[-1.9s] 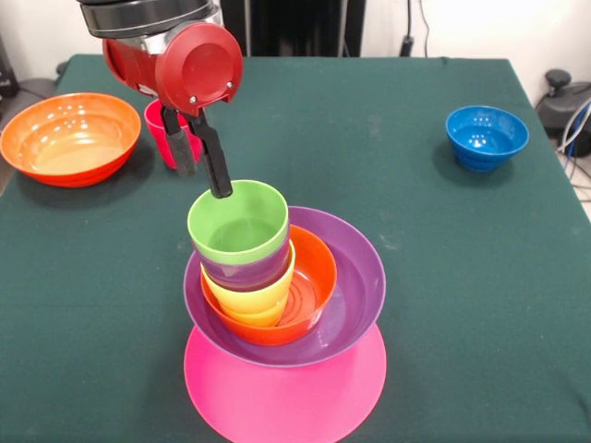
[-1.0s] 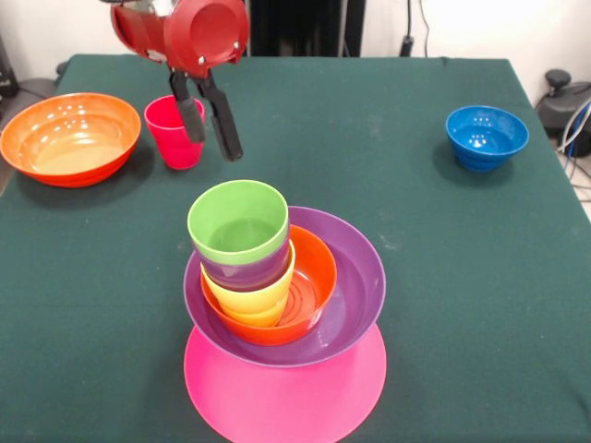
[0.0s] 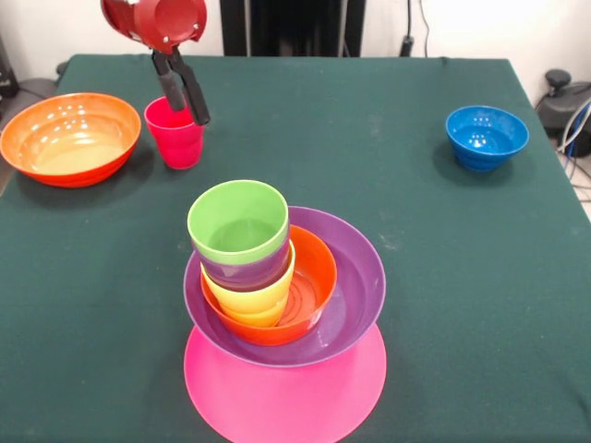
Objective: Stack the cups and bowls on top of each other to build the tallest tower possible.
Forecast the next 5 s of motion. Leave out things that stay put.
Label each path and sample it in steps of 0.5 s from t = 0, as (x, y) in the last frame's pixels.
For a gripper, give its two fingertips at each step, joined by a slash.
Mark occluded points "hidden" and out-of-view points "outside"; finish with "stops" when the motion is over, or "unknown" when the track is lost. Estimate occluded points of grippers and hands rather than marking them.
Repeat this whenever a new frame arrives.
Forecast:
gripper: (199, 119)/(181, 108) (205, 127)/(186, 118) (217, 118)/(198, 108) (209, 113)/(191, 103) (204, 135)/(187, 125) (219, 152)/(202, 143) (224, 154)/(207, 145) (207, 149)/(190, 139) (182, 139)/(165, 130) (168, 137)/(152, 127) (150, 132)/(137, 122)

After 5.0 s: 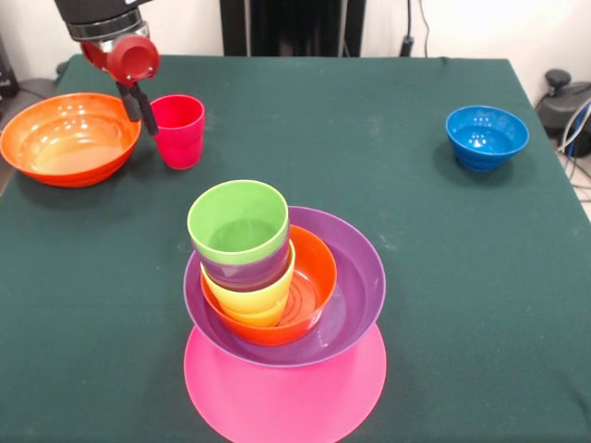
gripper: (149, 130)/(136, 120) (162, 116)/(149, 106) (175, 104)/(162, 94) (175, 108)/(162, 98) (174, 107)/(162, 96) (186, 97)/(173, 87) (212, 89)/(197, 79) (271, 84)/(251, 77) (321, 85)/(295, 82) (342, 66)/(312, 66) (404, 56)/(369, 57)

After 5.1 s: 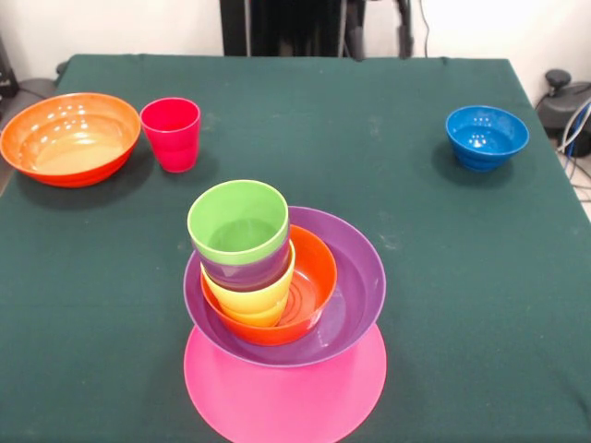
blue bowl: (487, 138) (487, 138) (487, 138) (487, 138) (487, 138) (487, 138) (489, 135) (493, 133) (505, 139) (522, 148) (521, 148)
gripper: (404, 56)/(369, 57) (478, 53)/(440, 57) (478, 78)/(441, 80) (438, 113)/(404, 111) (444, 122)/(411, 120) (461, 118)/(428, 117) (449, 134)/(418, 132) (450, 140)/(422, 138) (455, 129)/(426, 128) (456, 111)/(425, 110) (469, 111)/(438, 110)

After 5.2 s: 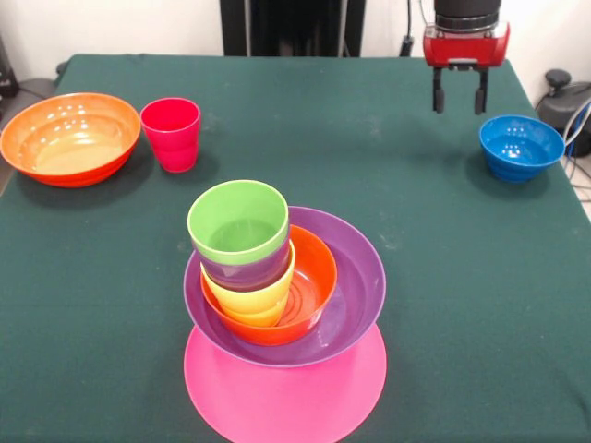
blue bowl: (521, 148) (521, 148) (523, 149) (529, 153) (532, 155) (533, 156) (533, 156) (533, 156) (536, 158) (537, 158) (523, 143)
gripper: (480, 112)/(450, 111) (487, 115)/(458, 114) (491, 119)/(461, 117) (508, 120)/(477, 119) (517, 122)/(485, 121) (527, 120)/(493, 119) (524, 139)/(491, 138) (519, 157)/(487, 155) (507, 162)/(489, 160) (503, 160)/(503, 160) (493, 146)/(493, 146)

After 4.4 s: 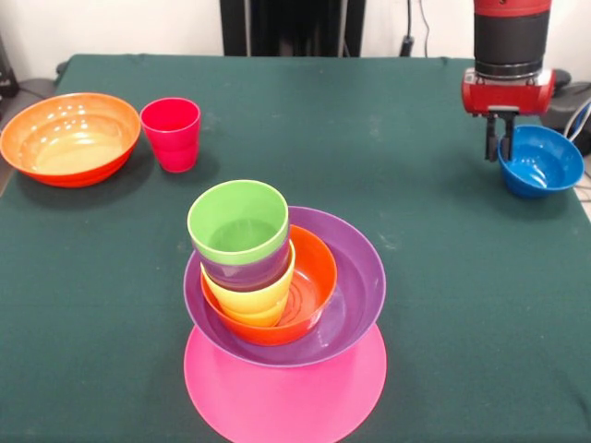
blue bowl: (540, 161) (526, 146) (497, 125) (418, 81) (405, 48) (448, 22) (429, 12) (356, 52) (294, 108) (271, 139) (260, 153)
gripper: (502, 161)/(502, 161) (501, 157)/(501, 157) (457, 119)/(457, 119) (361, 67)/(361, 67) (339, 37)/(339, 37) (377, 8)/(377, 8) outside (280, 32)/(280, 32) (227, 97)/(227, 97) (212, 131)/(212, 131) (202, 145)/(202, 145)

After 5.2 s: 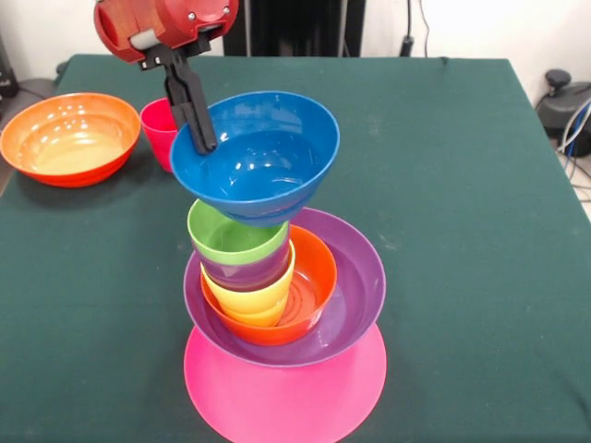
blue bowl: (255, 158) (248, 156) (246, 156) (229, 165) (214, 174) (211, 176) stops
gripper: (201, 147)/(201, 147) (193, 147)/(193, 147) (193, 146)/(193, 146) (172, 156)/(172, 156) (155, 165)/(155, 165) stops

